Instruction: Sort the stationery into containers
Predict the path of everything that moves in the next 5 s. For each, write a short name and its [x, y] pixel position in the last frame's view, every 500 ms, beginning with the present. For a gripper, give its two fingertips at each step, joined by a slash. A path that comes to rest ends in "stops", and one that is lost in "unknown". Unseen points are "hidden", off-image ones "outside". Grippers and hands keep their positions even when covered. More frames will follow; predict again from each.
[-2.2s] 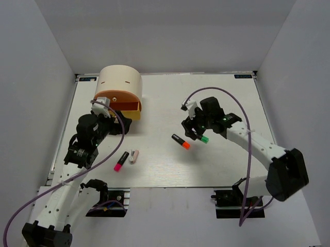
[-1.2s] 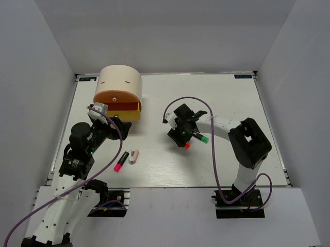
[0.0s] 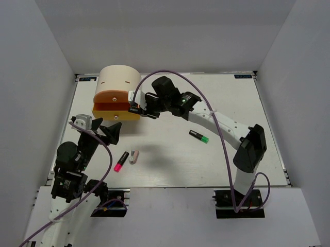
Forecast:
robot's left gripper: [103, 118]/[120, 122] [102, 118]/[119, 122] [102, 118]/[119, 121] [102, 117]/[120, 121] [115, 119]/[121, 120] [123, 129]/[133, 130] [121, 148]/[130, 145] [117, 164]/[123, 156] [116, 169]/[120, 157] [119, 169]/[122, 158] [118, 164]/[121, 153]
robot's right gripper: [141, 115]/[141, 109] [127, 108]/[127, 102] [124, 109]/[124, 104] [124, 108]/[125, 99] [150, 95]/[151, 93] [191, 133]/[196, 125] [192, 134]/[197, 126] stops

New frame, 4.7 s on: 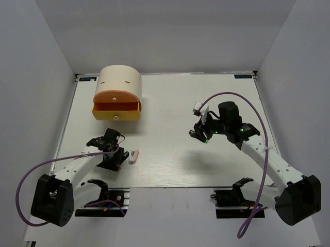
pink-capped black highlighter: [121, 162] [120, 160] [119, 159] [119, 158] [118, 157] [118, 154] [117, 142] [117, 124] [115, 113] [116, 109] [116, 106]
robot's left gripper: [119, 168]/[122, 157] [117, 163]/[119, 152] [116, 165]/[119, 153] [116, 162]/[118, 152] [116, 162]/[119, 154] [117, 159]/[119, 155] [114, 145]/[117, 140] [114, 124]/[117, 119] [113, 115]/[114, 110] [114, 110]/[114, 105] [113, 107]/[114, 102]

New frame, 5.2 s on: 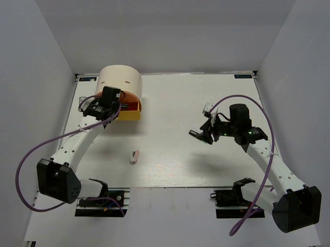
green-capped black highlighter: [199, 136] [199, 136] [199, 136] [199, 136] [199, 136] [199, 136] [199, 136] [199, 136] [201, 137] [193, 136] [159, 128]
robot's left gripper: [114, 108]/[115, 102] [114, 109]/[115, 103] [114, 107]/[114, 102] [114, 107]/[115, 101] [115, 108]/[115, 100] [115, 114]/[117, 108] [113, 116]/[125, 108] [117, 120]/[132, 122] [112, 117]/[128, 121] [112, 118]/[127, 122] [106, 118]/[122, 122]
robot's right gripper: [196, 136]/[199, 129] [196, 136]/[200, 128] [196, 136]/[200, 129] [196, 137]/[200, 129] [196, 139]/[200, 131] [197, 139]/[200, 131] [196, 139]/[202, 127] [192, 131]/[198, 123] [195, 137]/[200, 131] [198, 140]/[200, 136] [157, 127]/[157, 122]

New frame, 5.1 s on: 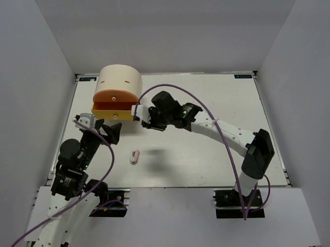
green-capped black highlighter: [153, 127] hidden hidden hidden hidden hidden [122, 104] stops
robot's left gripper: [104, 119]/[120, 122] [96, 121]/[113, 125] [98, 120]/[115, 125] [98, 120]/[115, 125] [99, 120]/[115, 125] [103, 118]/[120, 123] [119, 122]/[127, 122] [114, 120]/[125, 119] [112, 116]/[123, 115] [111, 112]/[122, 110] [110, 109]/[120, 107]
robot's right gripper: [151, 126]/[151, 121] [128, 115]/[128, 110] [116, 110]/[115, 105] [118, 104]/[118, 99] [121, 110]/[122, 102] [127, 104]/[128, 103] [169, 116]/[169, 116] [178, 120]/[179, 119] [178, 122]/[179, 121] stops

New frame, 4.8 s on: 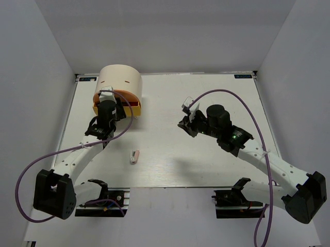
robot's left gripper: [110, 109]/[121, 107] [111, 111]/[121, 108] [111, 110]/[121, 107] [112, 109]/[122, 106] [112, 107]/[122, 105] [113, 107]/[122, 105] [113, 116]/[123, 113] [119, 129]/[127, 124] [119, 127]/[124, 121] [116, 121]/[120, 116] [118, 120]/[121, 116]

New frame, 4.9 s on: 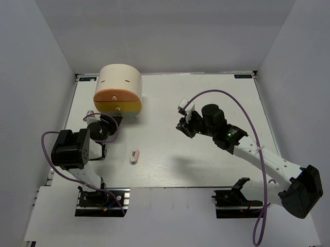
grey-green drawer: [120, 114] [120, 114] [120, 114] [120, 115] [119, 119] [119, 122] [119, 123] stops
robot's left gripper: [118, 121]/[121, 116] [119, 118]/[121, 114] [120, 116]/[121, 114] [120, 117]/[121, 115] [120, 122]/[121, 120] [120, 127]/[121, 125] [120, 128]/[121, 126] [119, 131]/[121, 129] [116, 138]/[123, 130] [110, 135]/[120, 130] [98, 122]/[114, 121]
robot's right gripper: [176, 127]/[177, 125] [176, 127]/[177, 126] [175, 128]/[176, 126] [175, 128]/[176, 126] [175, 128]/[176, 126] [175, 129]/[176, 126] [174, 130]/[176, 128] [174, 132]/[176, 128] [171, 142]/[174, 131] [172, 166]/[167, 155] [151, 167]/[144, 157]

